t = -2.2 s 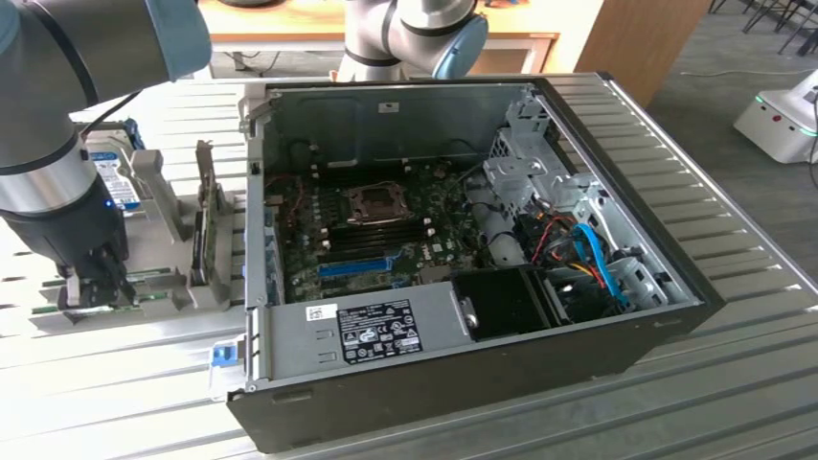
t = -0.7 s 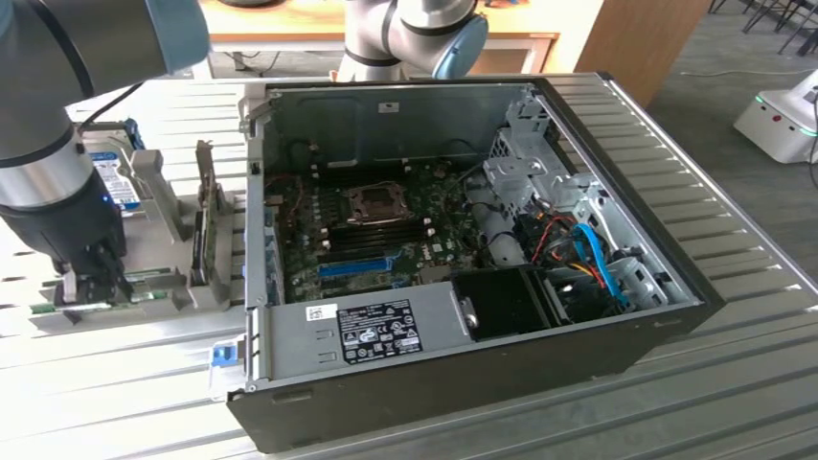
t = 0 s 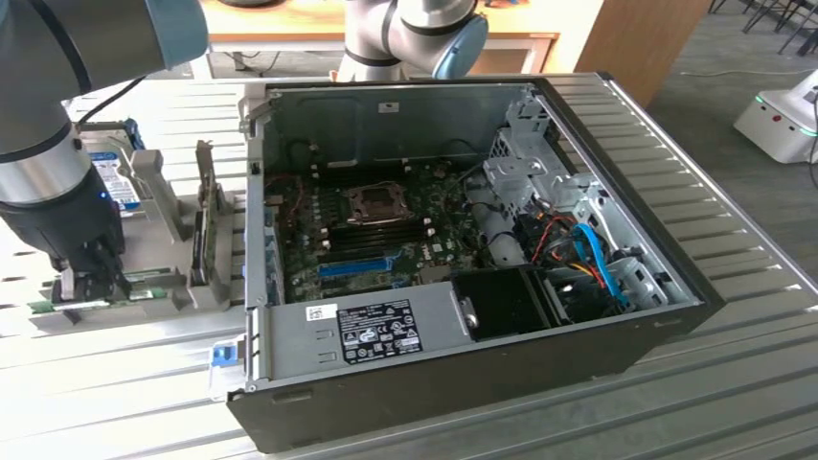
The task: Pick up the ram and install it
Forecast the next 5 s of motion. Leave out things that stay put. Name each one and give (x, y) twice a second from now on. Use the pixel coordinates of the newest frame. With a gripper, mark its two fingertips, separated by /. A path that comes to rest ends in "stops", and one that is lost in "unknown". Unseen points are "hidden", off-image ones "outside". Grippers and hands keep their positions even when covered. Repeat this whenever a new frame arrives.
green RAM stick: (98, 300) (97, 298) (95, 297) (93, 295) (91, 293) (90, 291) (88, 288) (85, 285) (82, 283) (79, 280) (76, 277)
black robot gripper: (118, 300)/(118, 296) (117, 298)/(117, 295) (115, 297)/(115, 293) (114, 295)/(114, 291) (112, 293)/(112, 290) (110, 291)/(110, 287) (108, 288)/(108, 284) (106, 285)/(106, 282) (104, 283)/(104, 279) (101, 280)/(101, 276) (98, 276)/(98, 272)

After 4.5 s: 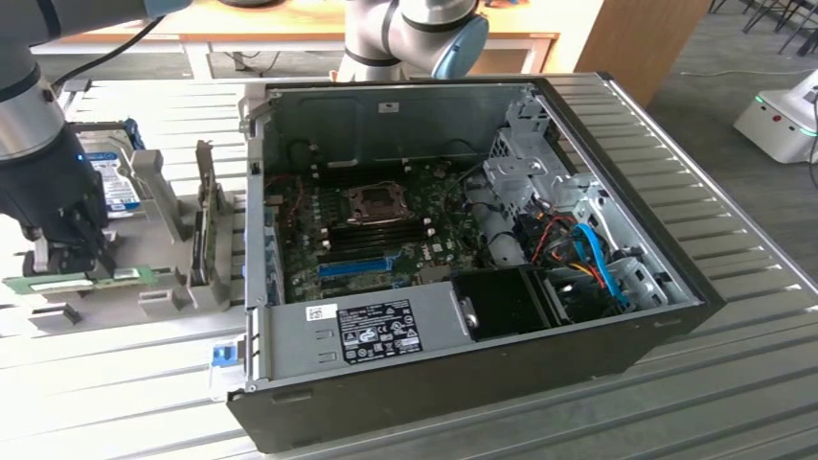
green RAM stick: (79, 280) (76, 277) (73, 273) (71, 269) (68, 266) (64, 261) (60, 255) (57, 252) (53, 249) (49, 246) (46, 242)
black robot gripper: (101, 280)/(101, 276) (98, 276)/(98, 272) (95, 272)/(95, 268) (92, 269)/(92, 265) (90, 265)/(90, 261) (86, 261)/(86, 257) (81, 255)/(81, 251) (79, 251)/(79, 247) (75, 247)/(75, 243) (72, 243)/(72, 239) (68, 239)/(68, 235)

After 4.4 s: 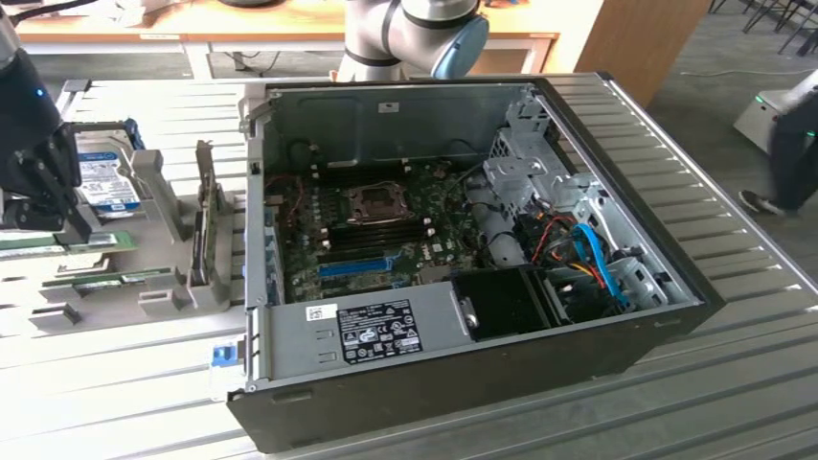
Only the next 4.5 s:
green RAM stick: (50, 247) (46, 243) (43, 239) (40, 236) (36, 231) (34, 226) (31, 221) (27, 216) (23, 212) (20, 210)
black robot gripper: (73, 244)/(73, 240) (69, 240)/(69, 236) (65, 236)/(65, 232) (62, 232)/(62, 228) (58, 228)/(58, 224) (55, 223)/(55, 219) (52, 218)/(52, 214) (49, 213)/(49, 209) (45, 208)/(45, 205) (42, 206)/(42, 202)

